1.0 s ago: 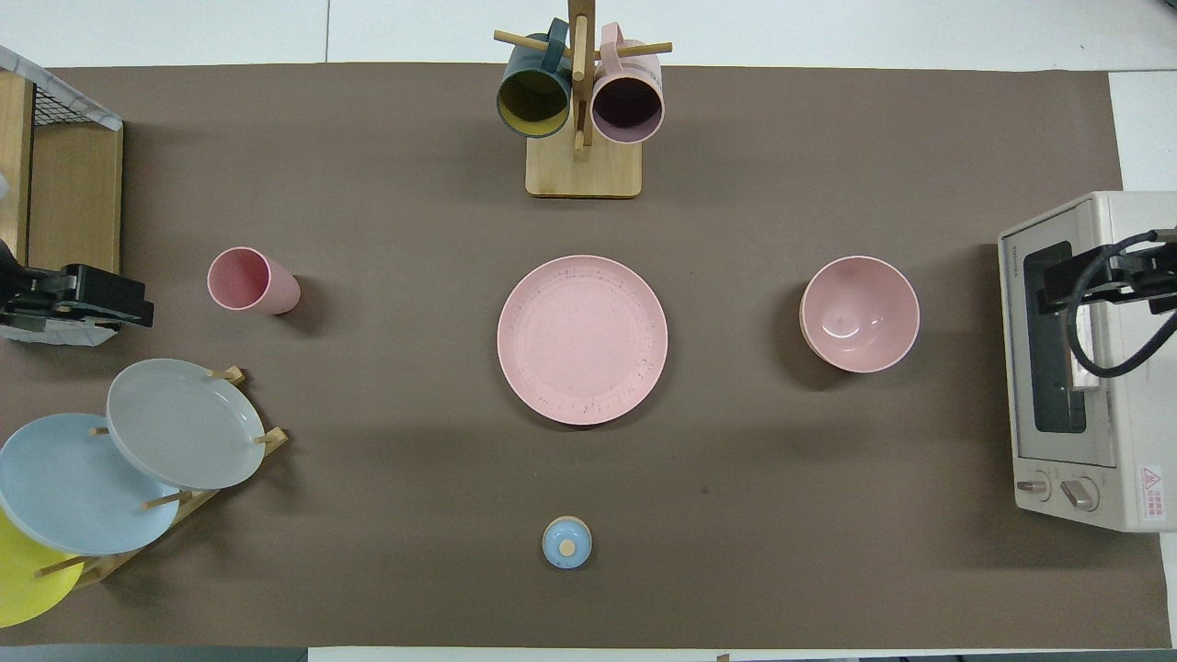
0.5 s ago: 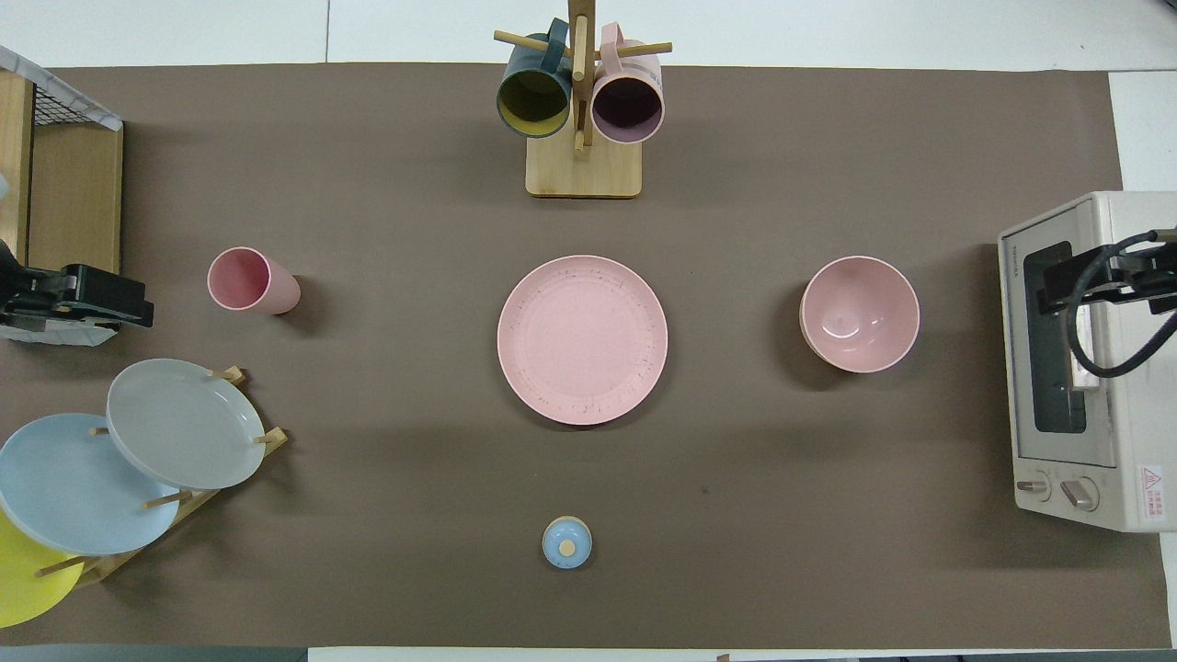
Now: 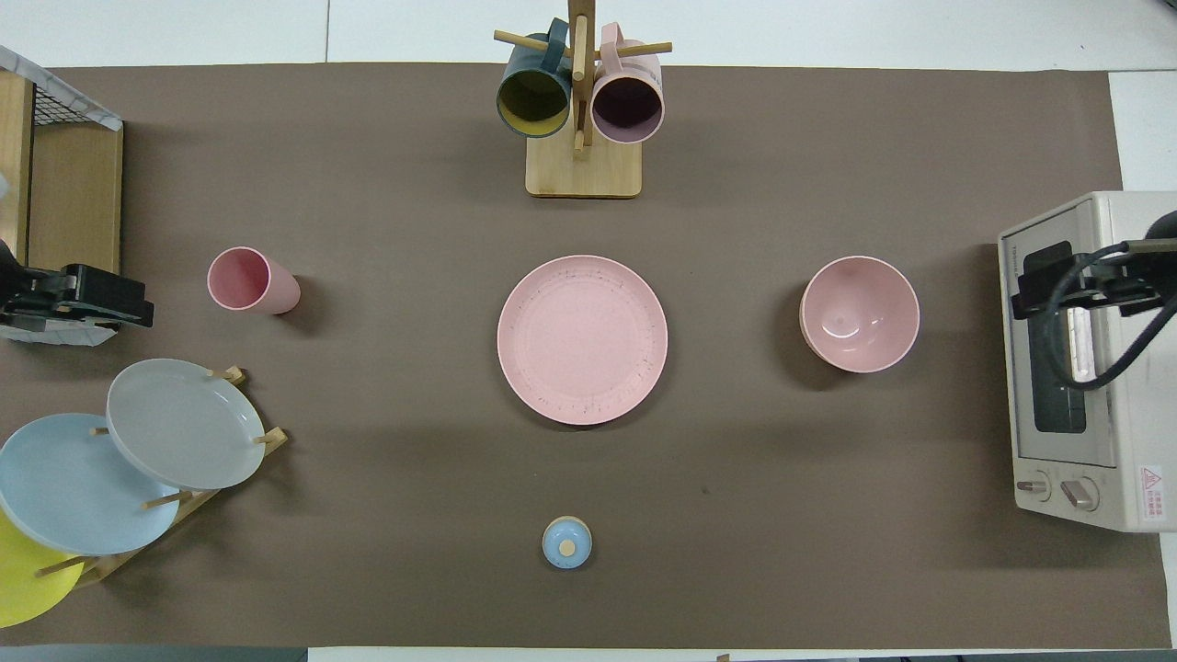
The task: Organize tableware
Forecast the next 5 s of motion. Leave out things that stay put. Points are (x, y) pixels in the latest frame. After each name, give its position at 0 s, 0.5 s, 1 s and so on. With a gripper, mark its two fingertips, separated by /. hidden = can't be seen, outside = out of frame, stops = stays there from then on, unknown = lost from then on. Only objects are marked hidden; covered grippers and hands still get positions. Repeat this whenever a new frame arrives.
pink bowl: (859, 314) (859, 314) (859, 314) (859, 314) (848, 313) hidden (605, 313) (597, 321) (589, 330) (585, 336) hidden
pink cup: (252, 281) (252, 281) (252, 281) (252, 281) (252, 281) (252, 281) (256, 286) (253, 288) (239, 278) (210, 255) (260, 260)
robot's left gripper: (139, 312)/(38, 318) (140, 313)/(38, 318) (139, 314)/(38, 320) (204, 284)/(115, 288) (294, 258)/(224, 265) (313, 263)/(244, 275) (309, 282)/(271, 289) (287, 286)/(282, 286) (260, 263)/(255, 264) (248, 252)/(243, 253) (276, 245)/(271, 246)
robot's right gripper: (1077, 291)/(980, 299) (864, 291)/(789, 296) (853, 322)/(787, 326) (836, 330)/(783, 335) (797, 329)/(793, 330) (662, 315)/(659, 316) (561, 318)/(558, 319) (545, 326)/(541, 326) (534, 342)/(530, 342) (550, 341)/(521, 345) (715, 263)/(627, 262)

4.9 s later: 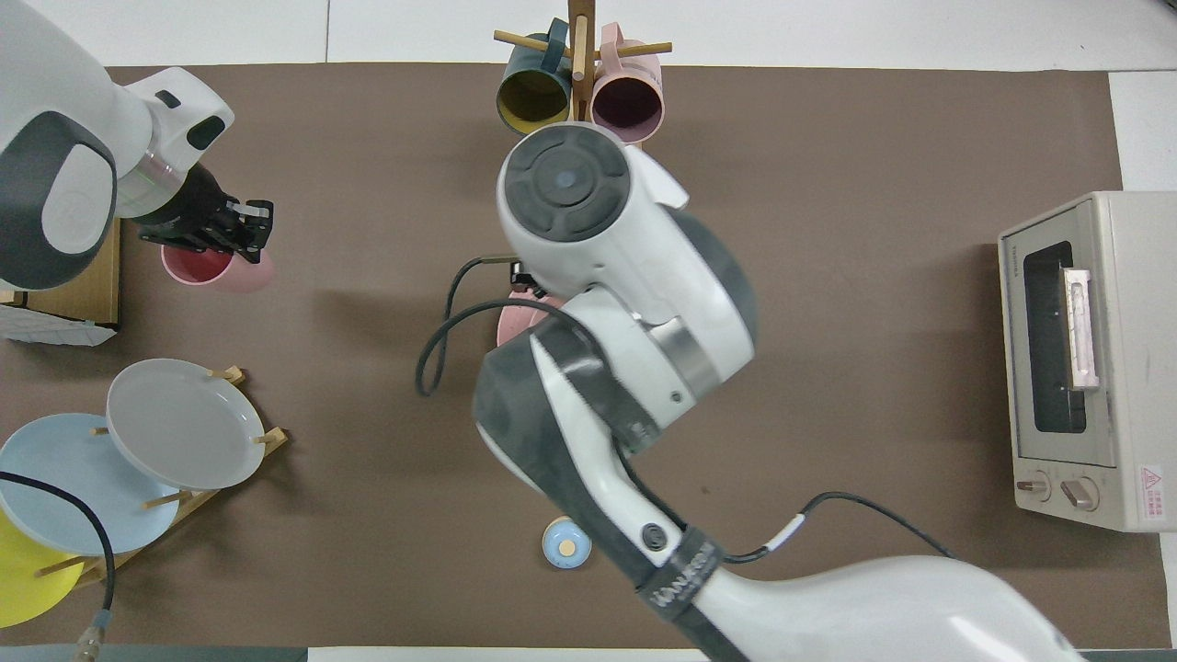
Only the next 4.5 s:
pink cup: (213, 252) (378, 280) (544, 308) hidden hidden hidden hidden (585, 336) stops
robot's left gripper: (253, 252)/(248, 252) (456, 261)/(450, 262) (617, 317)/(612, 318) (609, 324)/(604, 326) (610, 327)/(606, 329) (610, 328)/(604, 331) (629, 315)/(578, 334) (514, 271)/(435, 298) (183, 251)/(93, 271) (163, 285)/(65, 297)
robot's right gripper: (637, 284)/(560, 285) (904, 239)/(801, 236) (1040, 280)/(937, 278) (1084, 313)/(982, 315) (1106, 292)/(1004, 297) (1111, 291)/(1009, 296) (1120, 293)/(1018, 296) (1114, 293)/(1012, 297) (1124, 299)/(1021, 304) (1127, 299)/(1023, 303)

